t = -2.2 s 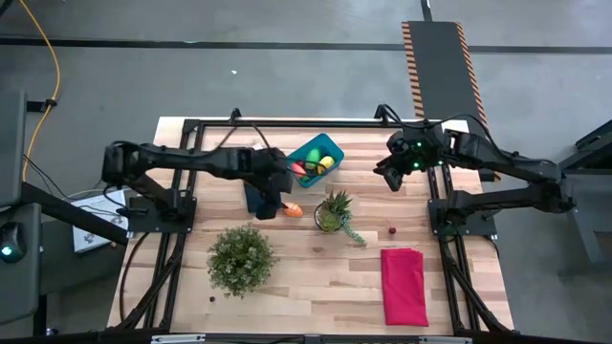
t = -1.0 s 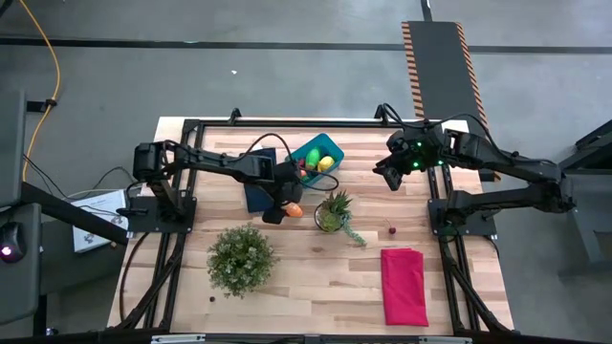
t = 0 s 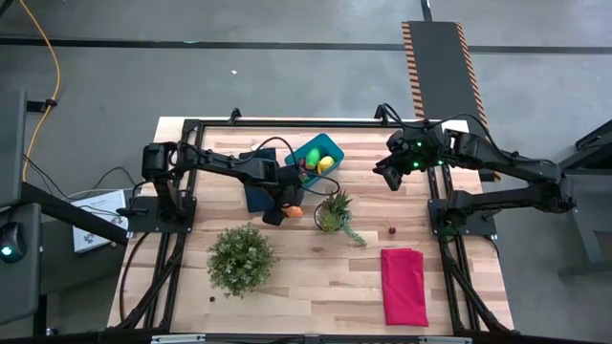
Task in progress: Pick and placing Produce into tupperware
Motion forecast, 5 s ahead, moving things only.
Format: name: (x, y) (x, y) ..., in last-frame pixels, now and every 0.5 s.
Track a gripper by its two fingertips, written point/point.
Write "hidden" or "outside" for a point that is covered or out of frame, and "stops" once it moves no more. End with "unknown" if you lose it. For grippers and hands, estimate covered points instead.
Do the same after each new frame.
orange toy produce: (293, 210) (293, 210) (293, 210) (293, 210) (293, 210) (293, 210) (293, 210) (296, 208) (303, 202) (306, 198) (307, 185)
robot's left gripper: (294, 200)/(288, 217) (294, 200)/(287, 217) (294, 200)/(288, 217) (295, 201)/(288, 217) (294, 200)/(288, 217) (293, 203)/(289, 214) (292, 203)/(288, 214) (296, 201)/(292, 212) (301, 196)/(297, 207) (303, 192)/(301, 204) (306, 181)/(305, 192)

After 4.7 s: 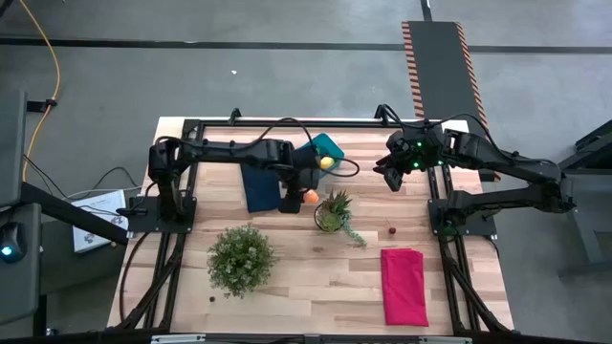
orange toy produce: (309, 196) (306, 177) (306, 160) (312, 146) (314, 136) (313, 136) (314, 144) (315, 151) (315, 154) (315, 159) (315, 165)
robot's left gripper: (305, 190)/(303, 202) (304, 173)/(303, 184) (296, 156)/(298, 166) (305, 145)/(308, 155) (306, 134)/(311, 143) (304, 135)/(310, 143) (306, 146)/(312, 154) (306, 152)/(312, 160) stops

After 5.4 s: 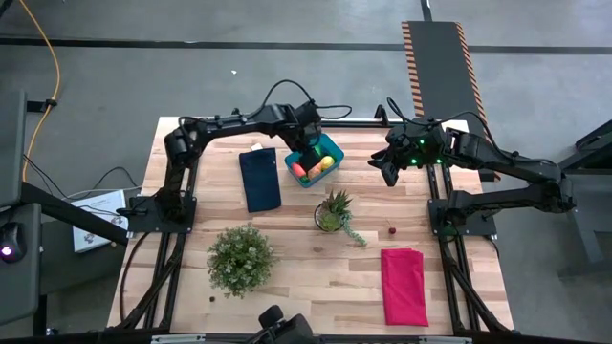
robot's left gripper: (307, 150)/(313, 159) (306, 139)/(310, 147) (296, 126)/(300, 133) (271, 122)/(274, 127) (248, 129)/(250, 132) (244, 149)/(246, 152) (252, 167)/(253, 170) (245, 171)/(247, 175) (241, 183)/(243, 186) (235, 193)/(236, 197) (234, 196)/(234, 200)
robot's right gripper: (368, 163)/(371, 158) (369, 164)/(372, 159) (369, 164)/(372, 159) (369, 166)/(371, 161) (369, 166)/(371, 161) (369, 166)/(371, 161) (373, 176)/(376, 172) (389, 200)/(392, 196) (396, 214)/(401, 210) (392, 225)/(398, 222) (396, 229)/(402, 226)

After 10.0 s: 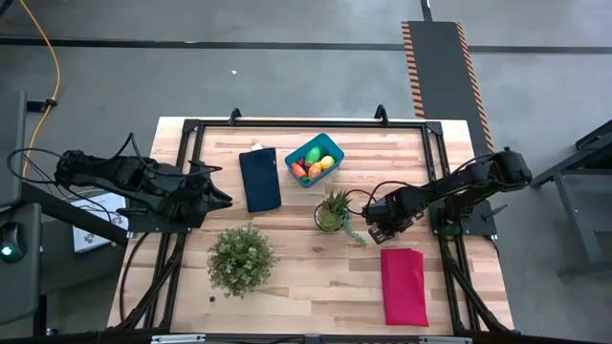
dark red cherry: hidden hidden hidden hidden hidden (350, 156) (340, 140) hidden hidden hidden hidden
robot's right gripper: (388, 234)/(396, 230) (390, 233)/(394, 230) (394, 228)/(398, 226) (380, 215)/(384, 213) (359, 194)/(362, 191) (349, 155)/(351, 152) (334, 141)/(336, 139) (325, 135)/(328, 132) (324, 146)/(326, 143) (322, 151)/(325, 149) (321, 151)/(326, 146)

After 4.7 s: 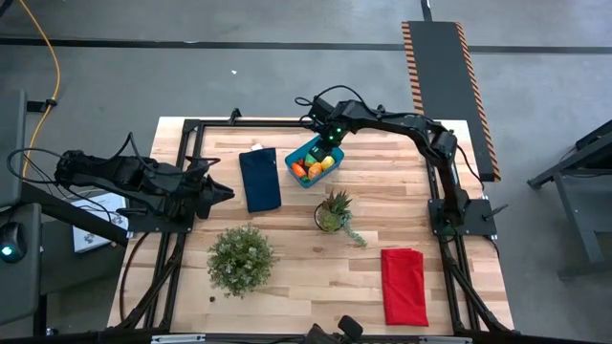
robot's left gripper: (233, 192)/(234, 195) (233, 196)/(233, 199) (220, 216)/(218, 220) (193, 246)/(190, 248) (177, 271)/(175, 275) (176, 286)/(176, 290) (186, 289)/(187, 294) (192, 295)/(195, 300) (200, 292)/(202, 298) (202, 294)/(204, 299) (205, 297)/(208, 302)
robot's right gripper: (321, 151)/(325, 147) (320, 152)/(325, 148) (299, 146)/(303, 140) (316, 156)/(320, 149) (325, 171)/(330, 163) (337, 176)/(341, 167) (341, 179)/(344, 169) (354, 179)/(357, 168) (392, 170)/(397, 160) (395, 175)/(400, 167) (396, 177)/(401, 169)

